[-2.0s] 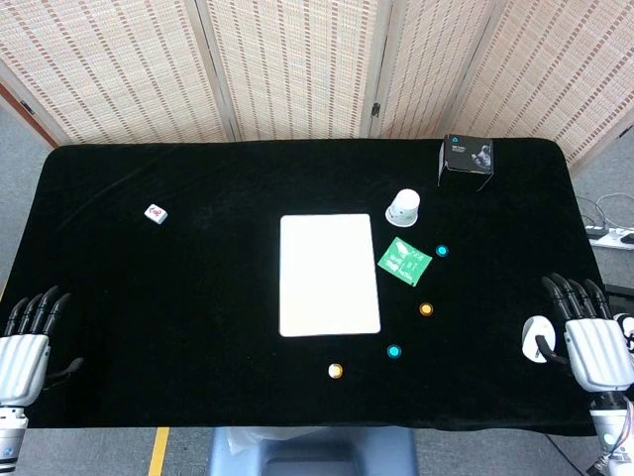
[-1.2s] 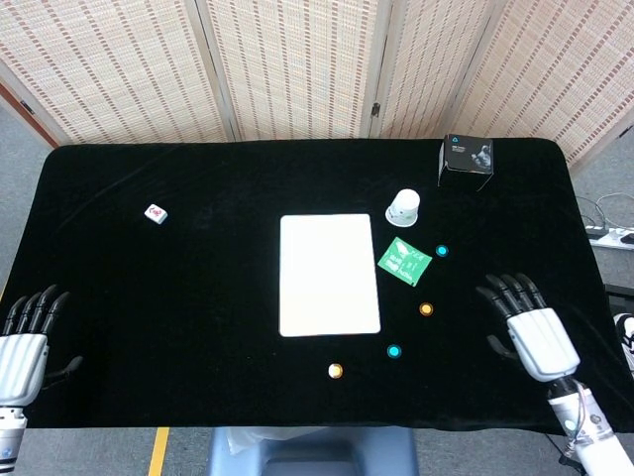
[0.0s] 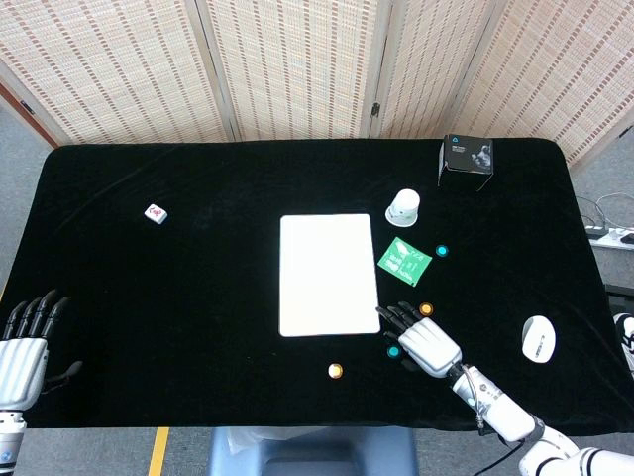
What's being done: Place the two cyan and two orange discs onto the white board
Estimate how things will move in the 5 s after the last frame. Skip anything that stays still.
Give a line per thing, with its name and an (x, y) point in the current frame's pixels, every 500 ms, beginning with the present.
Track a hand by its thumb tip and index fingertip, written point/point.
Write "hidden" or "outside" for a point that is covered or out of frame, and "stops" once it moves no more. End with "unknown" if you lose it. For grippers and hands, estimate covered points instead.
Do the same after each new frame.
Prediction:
cyan disc: (394, 351) (394, 351) (394, 353) (377, 331) (338, 320) (324, 319) stops
right robot hand: (403, 361)/(386, 335) (401, 360)/(387, 337) (400, 360)/(388, 340) (384, 339)/(372, 321) (346, 326)/(333, 311) (354, 311)/(331, 278) (430, 270)/(419, 238) (458, 263)/(453, 237) (450, 260)/(447, 240) (442, 260)/(441, 241) (443, 259)/(442, 241)

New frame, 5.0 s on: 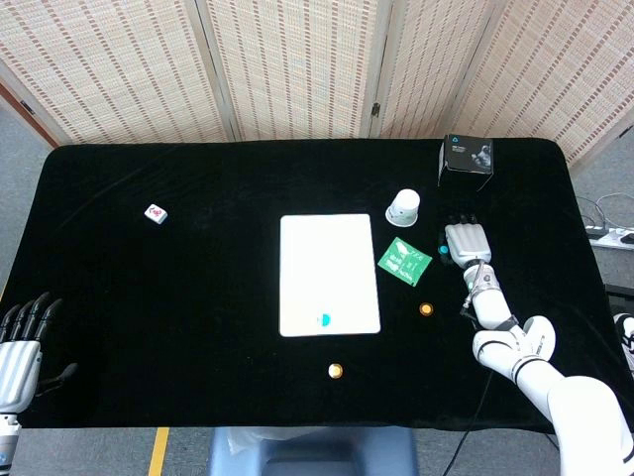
cyan disc: (444, 250) (424, 256) (366, 301) (345, 318) stops
orange disc: (426, 309) (426, 309) hidden (426, 309) (426, 309) hidden (426, 309) (426, 309) (426, 309) (415, 305) (373, 292)
right robot hand: (443, 259)/(442, 241) (425, 265)/(420, 247) (370, 310)/(358, 294) (349, 325)/(335, 310) (345, 326)/(327, 308) (387, 311)/(371, 291) (425, 312)/(414, 292) (431, 317)/(422, 297) (430, 317)/(422, 299) (419, 312)/(411, 295) (377, 299)/(367, 284)

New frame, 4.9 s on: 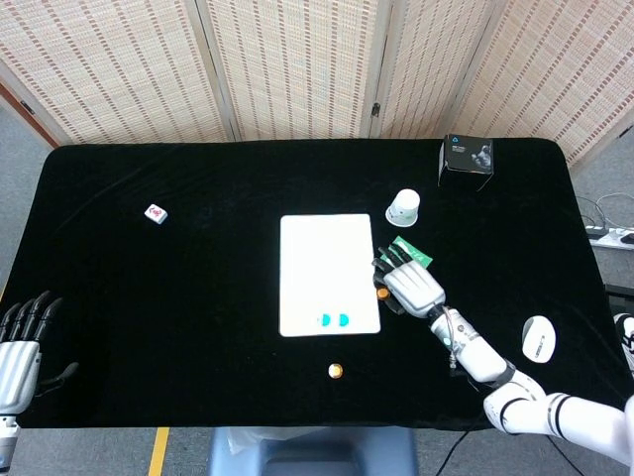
orange disc: (383, 294) (333, 288) (323, 284) stops
orange disc: (336, 371) (336, 371) (336, 371) (336, 371) (336, 371) (336, 371) (336, 371) (335, 369) (334, 361) (334, 340) (342, 299)
right robot hand: (386, 300)/(377, 285) (338, 294)/(327, 280) (328, 289)/(310, 266) (335, 300)/(317, 280) (353, 349)/(332, 334) (345, 372)/(327, 360) (341, 375)/(322, 364) (340, 373)/(321, 362) (339, 366)/(320, 353) (340, 346)/(321, 330) (346, 306)/(332, 291)

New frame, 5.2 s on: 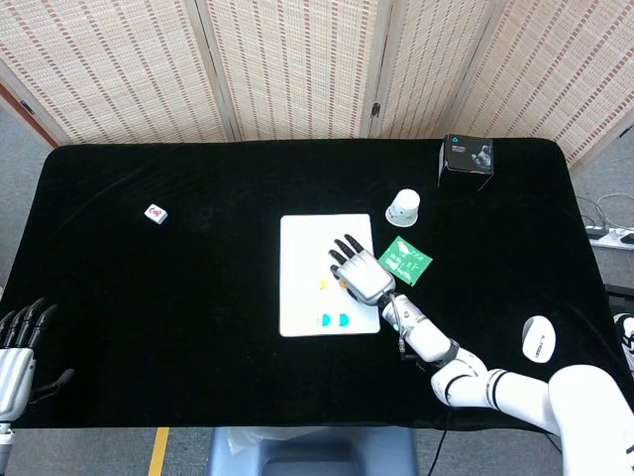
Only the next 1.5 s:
right robot hand: (349, 291)/(336, 276) (343, 288)/(330, 273) (341, 290)/(323, 270) (360, 272)/(340, 241)

